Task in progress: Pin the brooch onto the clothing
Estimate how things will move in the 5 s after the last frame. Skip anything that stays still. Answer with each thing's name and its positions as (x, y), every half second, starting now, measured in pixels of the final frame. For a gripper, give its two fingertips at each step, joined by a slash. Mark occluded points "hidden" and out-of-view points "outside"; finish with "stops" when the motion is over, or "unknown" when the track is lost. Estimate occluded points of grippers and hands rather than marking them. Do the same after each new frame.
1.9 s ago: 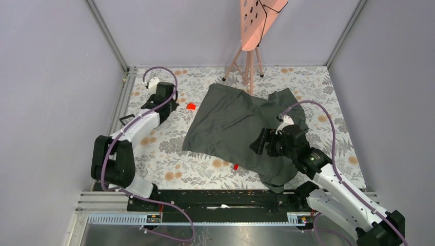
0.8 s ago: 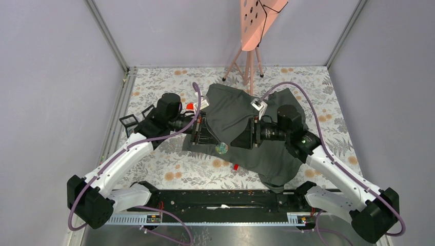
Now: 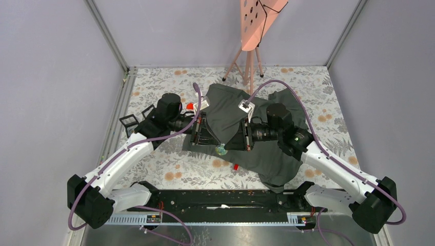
round brooch: (221, 149) (226, 144) (227, 135) (222, 137) (217, 140) (214, 140) (215, 138) (214, 136) (210, 131) (211, 134) (212, 135)
robot's left gripper: (221, 144)/(221, 144) (213, 127)/(219, 130) (211, 134)/(218, 126) (213, 136)/(218, 128) (213, 137)/(216, 134) (214, 139)/(215, 137) (214, 137)/(215, 135) (214, 135)/(214, 135) (207, 126)/(207, 126) (210, 130)/(210, 131) (213, 134)/(213, 134)
robot's right gripper: (224, 147)/(224, 147) (236, 137)/(236, 137) (232, 133)/(232, 133) (224, 140)/(224, 140) (219, 142)/(219, 142) (216, 141)/(216, 141) (216, 139)/(216, 139) (215, 147)/(217, 135) (225, 141)/(237, 125) (225, 140)/(236, 128) (214, 142)/(221, 135)

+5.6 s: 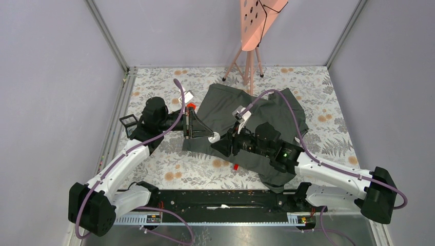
round brooch: (214, 137) (214, 138) (214, 139) (214, 140) (214, 140) (213, 144) (213, 152) (213, 154) (213, 155) (214, 154) (216, 144)
robot's left gripper: (214, 133)/(214, 133) (214, 135)/(214, 135) (214, 135)/(214, 135) (215, 136)/(215, 136) (215, 136)/(215, 136) (214, 140)/(214, 140) (214, 147)/(214, 147) (214, 150)/(214, 150) (214, 151)/(214, 151) (214, 143)/(215, 150) (215, 131)/(219, 139)
robot's right gripper: (211, 145)/(215, 140) (213, 140)/(219, 135) (212, 141)/(218, 136) (212, 140)/(217, 134) (212, 139)/(215, 136) (217, 139)/(223, 131) (213, 148)/(215, 144) (215, 148)/(215, 146) (214, 149)/(215, 148) (216, 148)/(216, 148) (224, 126)/(224, 126)

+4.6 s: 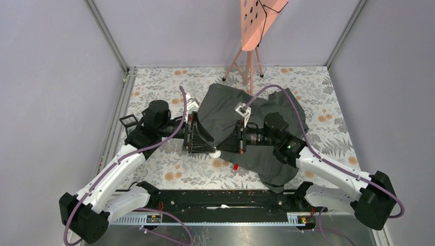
round brooch: (215, 153) (216, 143) (218, 132) (220, 124) (221, 127) (220, 127) (220, 127) (221, 129) (225, 133) (234, 142) (236, 144)
robot's left gripper: (214, 140)/(216, 149) (216, 131)/(219, 138) (219, 127)/(220, 129) (219, 127)/(219, 127) (221, 131)/(221, 131) (221, 132)/(221, 132) (220, 133)/(220, 133) (221, 134)/(221, 134) (222, 135)/(222, 135) (234, 147)/(234, 147) (235, 147)/(235, 147)
robot's right gripper: (216, 147)/(216, 147) (224, 124)/(224, 124) (225, 120)/(225, 120) (224, 121)/(225, 120) (222, 128)/(224, 125) (221, 126)/(222, 125) (220, 128)/(222, 126) (224, 127)/(230, 123) (252, 128)/(266, 126) (256, 165)/(266, 166) (257, 160)/(267, 161)

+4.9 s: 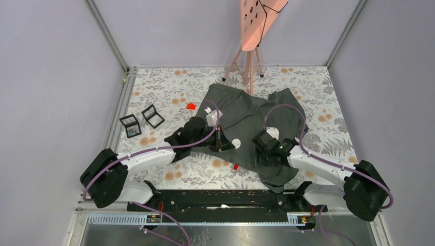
round brooch: (236, 143) (235, 144) (235, 144) (236, 145) (238, 148) (241, 150) (244, 151) (248, 151) (251, 152) stops
robot's left gripper: (235, 147)/(235, 147) (234, 147)/(234, 147) (234, 148)/(234, 148) (234, 148)/(234, 148) (236, 152)/(236, 152) (239, 153)/(239, 153) (244, 155)/(244, 155) (248, 154)/(248, 154) (249, 155)/(249, 155) stops
robot's right gripper: (258, 163)/(267, 164) (257, 158)/(264, 158) (259, 157)/(264, 158) (262, 156)/(263, 156) (260, 156)/(263, 156) (259, 161)/(267, 163) (259, 158)/(264, 159) (262, 157)/(262, 157) (261, 156)/(261, 156) (256, 153)/(256, 153) (254, 157)/(254, 157)

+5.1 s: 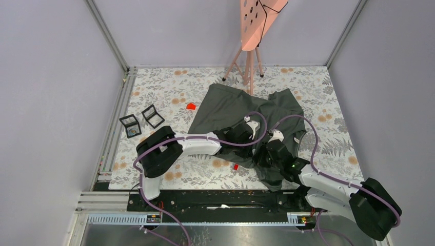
robot's right gripper: (253, 157)/(254, 157) (256, 154)/(265, 155) (259, 161)/(264, 162) (258, 159)/(259, 159) (257, 160)/(259, 160) (256, 159)/(258, 159) (258, 156)/(269, 157) (256, 152)/(268, 152) (253, 155)/(260, 154) (251, 154)/(257, 154) (249, 154)/(255, 154)

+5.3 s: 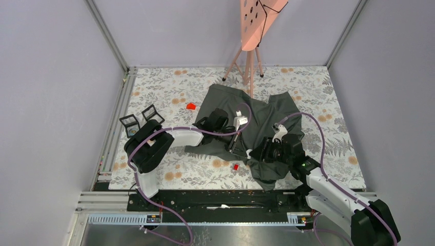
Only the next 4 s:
robot's left gripper: (248, 157)/(248, 157) (249, 156)/(249, 156) (247, 154)/(248, 154) (213, 126)/(226, 129) (153, 121)/(168, 111) (128, 128)/(141, 116) (129, 136)/(140, 130) stops
robot's right gripper: (250, 153)/(255, 153) (251, 152)/(257, 152) (257, 150)/(263, 151) (261, 147)/(270, 147) (265, 146)/(276, 146) (263, 144)/(274, 144) stops

